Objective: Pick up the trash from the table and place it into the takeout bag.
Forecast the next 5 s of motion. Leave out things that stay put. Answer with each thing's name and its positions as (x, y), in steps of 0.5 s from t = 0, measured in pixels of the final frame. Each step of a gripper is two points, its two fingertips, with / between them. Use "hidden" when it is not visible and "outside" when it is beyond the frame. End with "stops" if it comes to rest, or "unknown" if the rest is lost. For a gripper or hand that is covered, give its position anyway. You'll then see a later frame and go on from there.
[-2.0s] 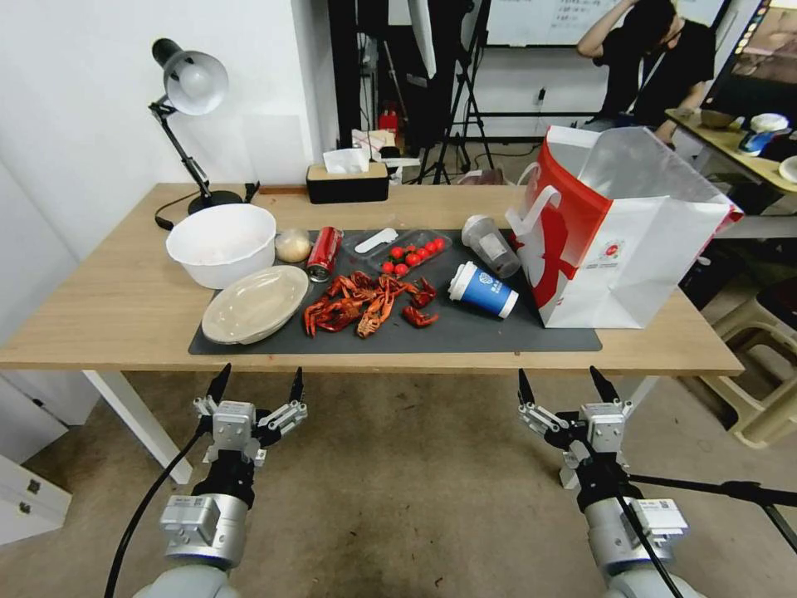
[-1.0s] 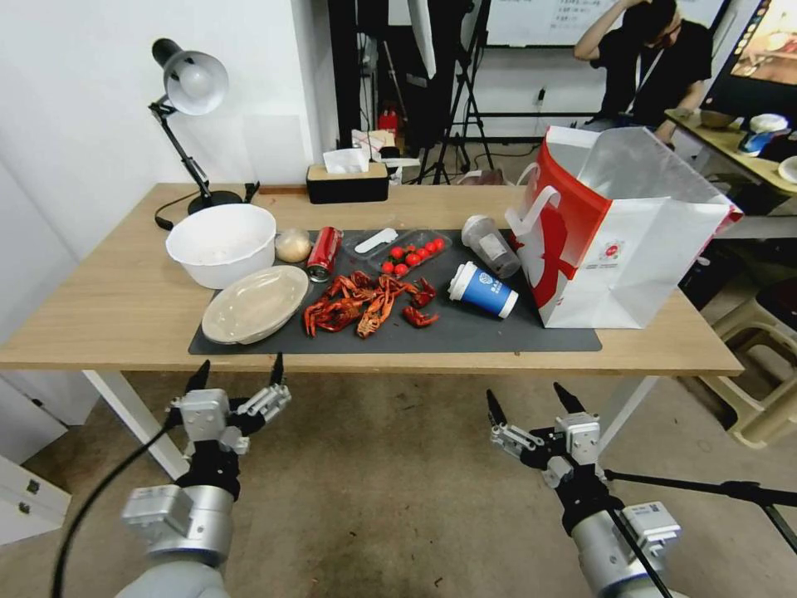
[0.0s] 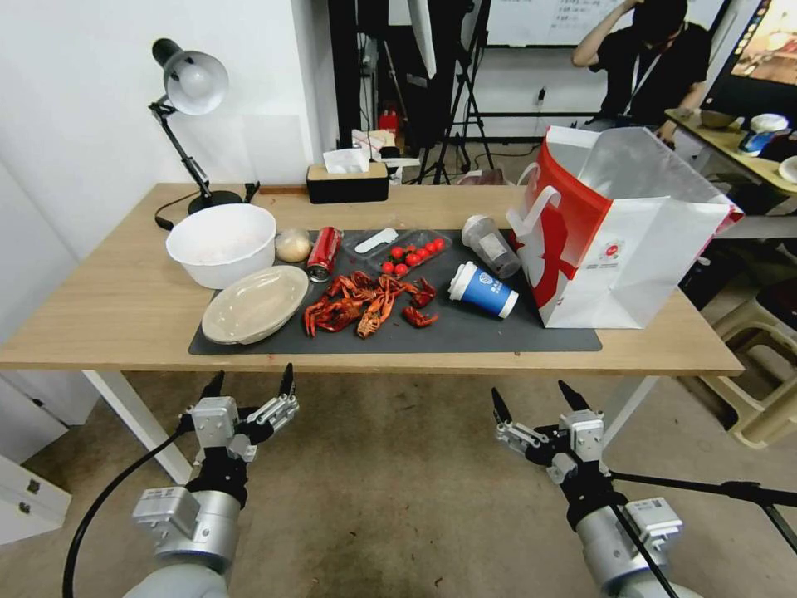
blue paper cup with white lid: (482, 290) (482, 290) (482, 290) (482, 290) (482, 290) (482, 290) (482, 290) (481, 289) (478, 282) (472, 264) (488, 170)
robot's left gripper: (226, 373)/(291, 366) (245, 378)/(307, 373) (225, 379)/(290, 371) (218, 385)/(283, 375) (213, 388)/(278, 376) (210, 389)/(276, 377) (204, 391)/(272, 380) stops
robot's right gripper: (558, 383)/(494, 391) (558, 354)/(498, 372) (533, 295)/(483, 321) (520, 259)/(476, 283) (492, 267)/(453, 291) (487, 262)/(449, 287) (494, 261)/(456, 289) (492, 269)/(456, 295) (481, 277)/(454, 296) (473, 262)/(460, 271) (476, 209)/(472, 211)

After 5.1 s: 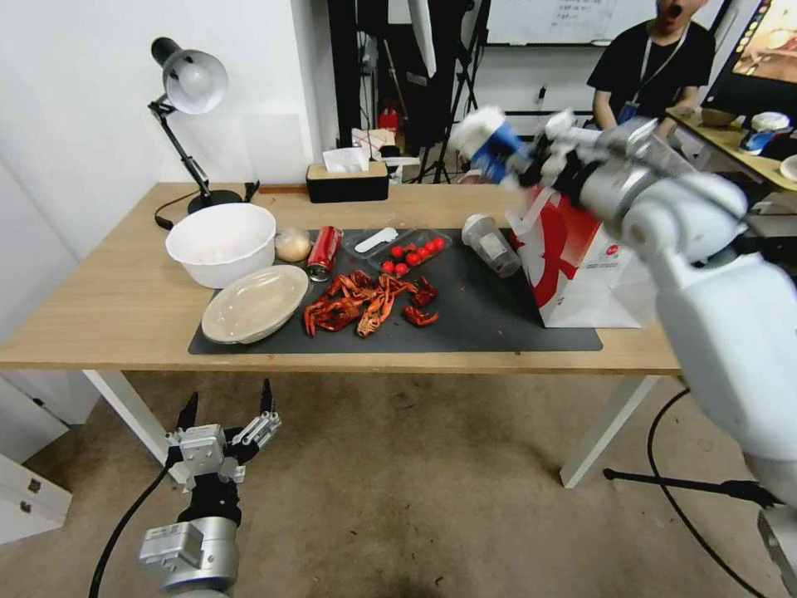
blue paper cup with white lid: (492, 147) (630, 60) (658, 144) (653, 163) hidden hidden hidden hidden hidden hidden hidden
robot's left gripper: (201, 395)/(269, 382) (198, 395)/(267, 382) (210, 392)/(277, 381) (208, 390)/(276, 379) (208, 390)/(275, 379) (207, 388)/(275, 377) (207, 386)/(275, 375) (214, 387)/(281, 377) (218, 387)/(283, 378) stops
robot's right gripper: (477, 197)/(475, 198) (628, 49)/(625, 50) (674, 144)/(670, 145) (676, 151)/(644, 155) (693, 152)/(626, 162) (684, 151)/(617, 160) (608, 146)/(544, 157) (605, 275)/(540, 279) (597, 347)/(534, 347) (598, 366)/(536, 364) (588, 359)/(526, 359)

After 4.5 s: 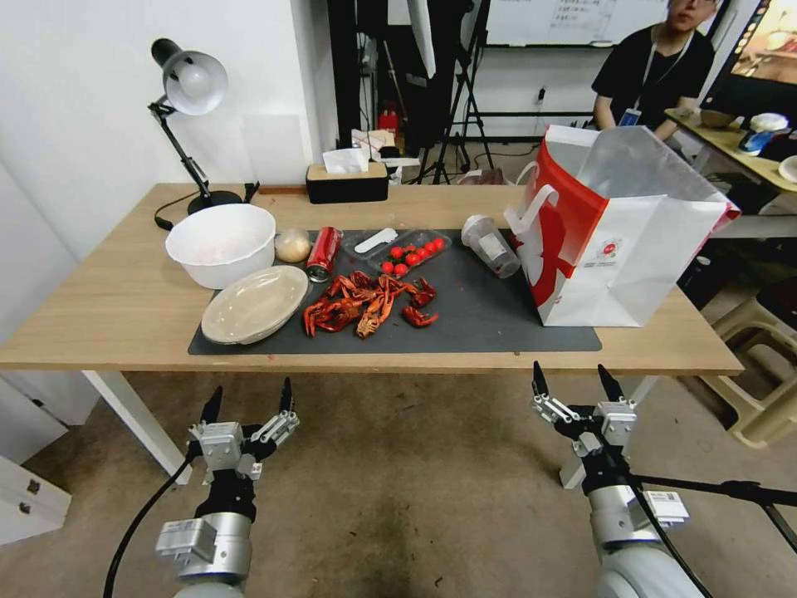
robot's left gripper: (224, 389)/(289, 380) (223, 386)/(288, 378) (219, 384)/(285, 376) (214, 383)/(281, 375) stops
robot's right gripper: (598, 366)/(536, 364) (588, 359)/(526, 359) (556, 310)/(498, 319) (518, 260)/(465, 268) (502, 224)/(450, 232) (499, 222)/(449, 232) (500, 227)/(453, 236) (499, 225)/(454, 235) (500, 232)/(456, 244) (503, 237)/(460, 248) (509, 239)/(465, 250)

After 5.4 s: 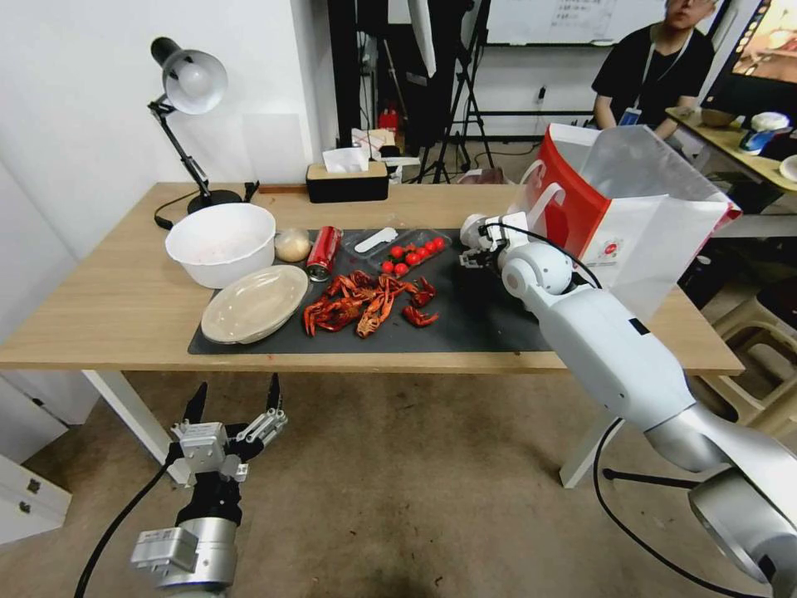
clear plastic cup: (488, 245) (482, 245) (482, 244) (475, 228) (524, 171) (586, 105) (623, 107) hidden hidden hidden hidden
robot's right gripper: (508, 241)/(464, 251) (497, 248)/(468, 255) (487, 251)/(477, 253) (475, 233)/(473, 234) (469, 229)/(467, 230) (546, 137)/(543, 137) (624, 127)/(624, 127) (645, 144)/(620, 140) (658, 153)/(599, 144) (633, 105)/(566, 112) (602, 169)/(538, 184)

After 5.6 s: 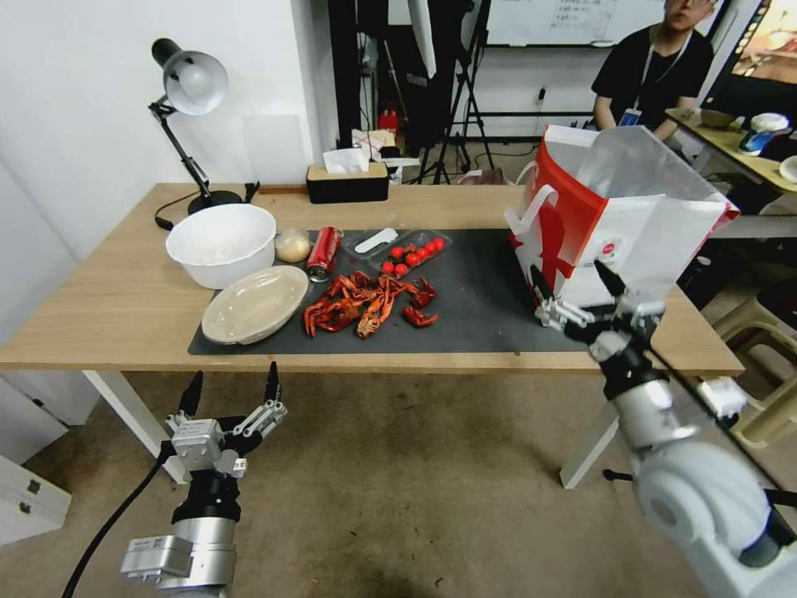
beige oval plate: (255, 304) (255, 304) (255, 304) (255, 304) (255, 304) (255, 304) (255, 304) (262, 301) (272, 296) (277, 258) (284, 196)
robot's left gripper: (204, 373)/(275, 364) (206, 371)/(276, 362) (209, 372)/(278, 363) (207, 373)/(274, 362) (207, 374)/(254, 342) (236, 359)/(264, 320) (237, 349)/(265, 310) (242, 342)/(258, 318) (247, 328)/(249, 324) (236, 313)/(236, 313) (243, 232)/(243, 232)
robot's right gripper: (596, 269)/(535, 275) (604, 350)/(543, 350) (611, 374)/(552, 372) (610, 374)/(551, 372) (602, 366)/(543, 366) (601, 363)/(543, 363) (602, 360)/(544, 361) (605, 360)/(547, 361) (600, 363)/(542, 363) (601, 365)/(543, 364) (599, 374)/(541, 373)

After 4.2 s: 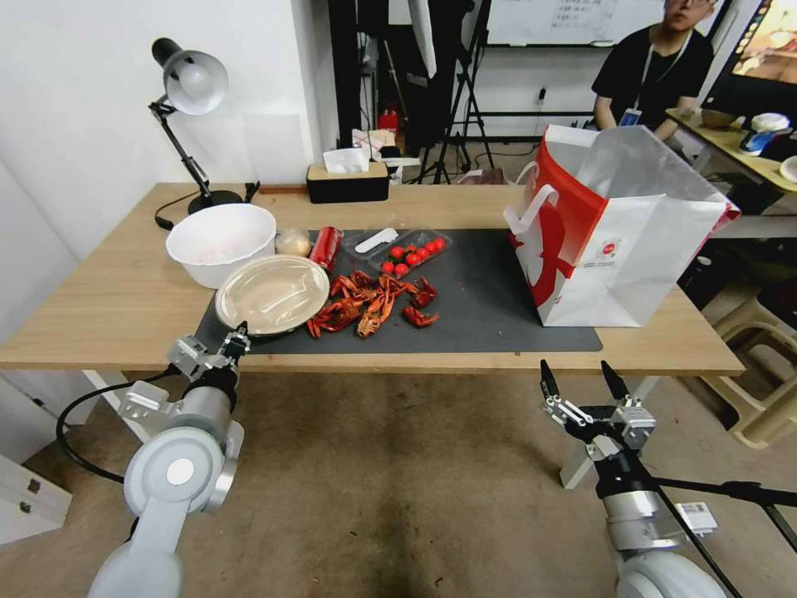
beige oval plate: (273, 295) (280, 233) (286, 171) (335, 112) (448, 96) (545, 75) (627, 99) hidden hidden hidden hidden
robot's left gripper: (247, 325)/(247, 325) (226, 286)/(226, 286) (254, 206)/(254, 206) (292, 151)/(292, 150) (407, 129)/(407, 129) (496, 100)/(496, 100) (543, 106)/(543, 106) (589, 121)/(609, 125) (562, 123)/(612, 136) (443, 154)/(497, 165) (304, 210)/(360, 219)
robot's right gripper: (601, 363)/(543, 363) (601, 366)/(543, 365) (598, 376)/(539, 376) (605, 383)/(545, 380) (616, 390)/(553, 385) (626, 394)/(561, 387) (623, 393)/(559, 386) (630, 394)/(565, 387) (629, 395)/(564, 388) (622, 395)/(558, 389) (618, 393)/(554, 388)

